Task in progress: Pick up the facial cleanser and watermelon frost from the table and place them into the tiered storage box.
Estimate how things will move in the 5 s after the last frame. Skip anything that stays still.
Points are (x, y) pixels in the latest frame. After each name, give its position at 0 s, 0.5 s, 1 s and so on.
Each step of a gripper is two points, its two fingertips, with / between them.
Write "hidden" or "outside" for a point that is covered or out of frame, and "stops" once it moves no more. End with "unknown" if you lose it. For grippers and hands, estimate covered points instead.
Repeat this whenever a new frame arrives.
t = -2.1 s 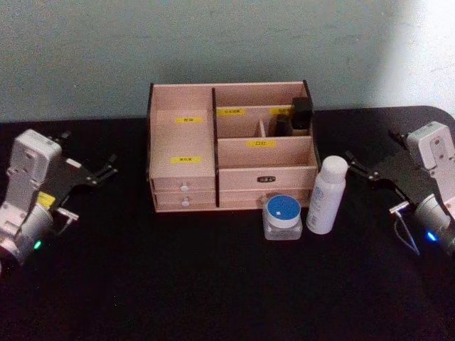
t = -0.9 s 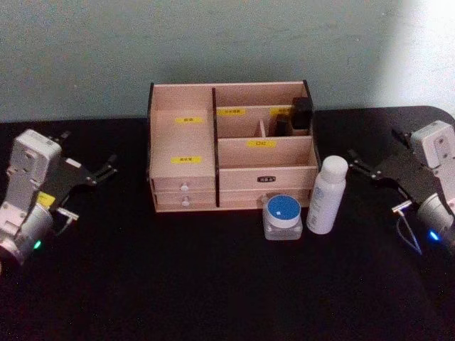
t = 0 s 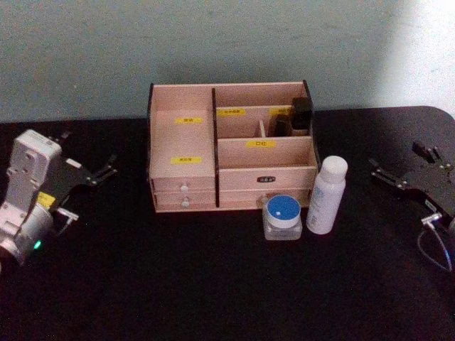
robot's right gripper: (374, 163)/(417, 145) (372, 187)/(413, 168) (348, 212)/(385, 190) (330, 213)/(365, 190) (319, 211)/(353, 187) (313, 210)/(345, 186) (310, 210)/(342, 185) (314, 201)/(347, 179) stops

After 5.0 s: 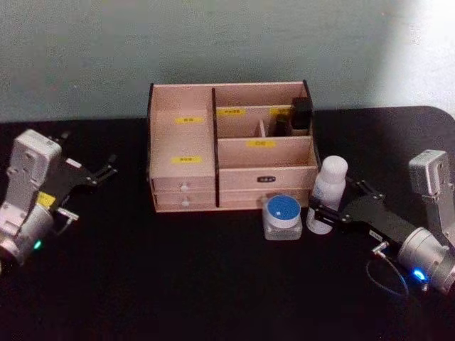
white bottle: (326, 196) (328, 194) (329, 193) (330, 189) (327, 181) (318, 175) (310, 162) (301, 148) (293, 134) (284, 123) (274, 113)
robot's right gripper: (313, 198)/(345, 179) (318, 194)/(338, 181) (318, 194)/(338, 181) (318, 190)/(338, 177) (319, 182)/(340, 167) (308, 176)/(327, 160) (296, 168)/(315, 151) (287, 153)/(305, 136) (282, 136)/(300, 120) (274, 125)/(292, 109) (264, 116)/(282, 100)

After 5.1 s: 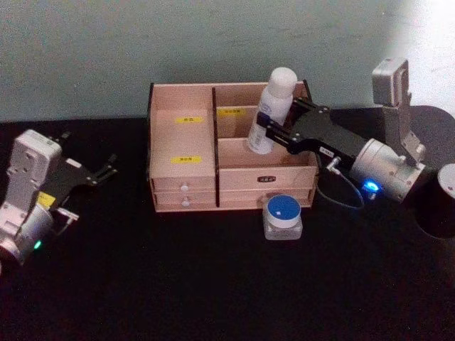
white bottle: (272, 112) (265, 102) (262, 95) (258, 94) (253, 96) (249, 97) (247, 99) (247, 102) (247, 104) (247, 106) (246, 111)
robot's right gripper: (262, 113)/(279, 98) (255, 103)/(273, 88) (252, 96)/(270, 82) (248, 94)/(266, 80) (240, 95)/(258, 81) (237, 98)/(255, 84) (237, 102)/(254, 88) (237, 105)/(254, 92) (237, 109)/(254, 96) (237, 109)/(255, 96) (232, 114)/(261, 92)

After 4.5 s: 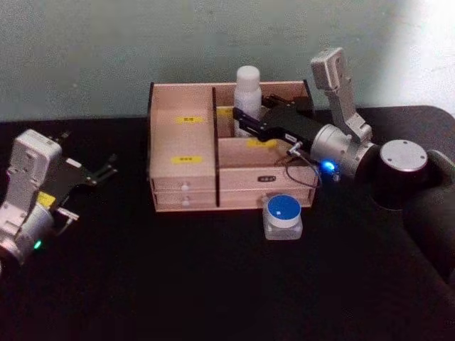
white bottle: (247, 106) (246, 111) (244, 117) stops
robot's right gripper: (237, 109)/(255, 96) (232, 114)/(261, 92) (232, 113)/(262, 91) (243, 112)/(274, 87) (269, 135)/(300, 107) (282, 180)/(311, 148) (281, 208)/(310, 177) (274, 212)/(304, 182) (275, 222)/(303, 194) (274, 227)/(302, 200) (272, 230)/(300, 202)

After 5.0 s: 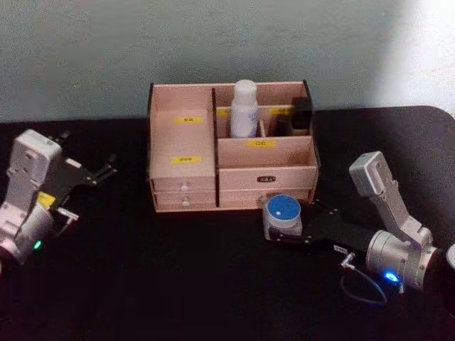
robot's right gripper: (272, 230)/(300, 202) (271, 227)/(298, 200) (269, 225)/(296, 198) (267, 222)/(294, 196) (270, 222)/(298, 196) (271, 221)/(298, 195) (272, 220)/(299, 195) (271, 220)/(299, 195) (274, 217)/(295, 197) stops

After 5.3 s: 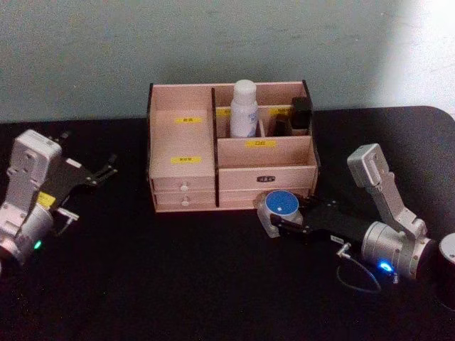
clear jar with blue lid: (279, 213) (278, 211) (275, 211) (267, 211) (255, 206) (240, 198) (224, 184) (207, 170) (196, 157) (188, 148) (185, 143)
robot's right gripper: (274, 216)/(294, 198) (274, 214)/(293, 195) (272, 214)/(290, 193) (266, 216)/(284, 193) (255, 214)/(270, 188) (239, 205)/(254, 179) (224, 190)/(239, 163) (204, 175)/(219, 148) (191, 161)/(207, 135) (184, 151)/(201, 127) (180, 146)/(197, 123)

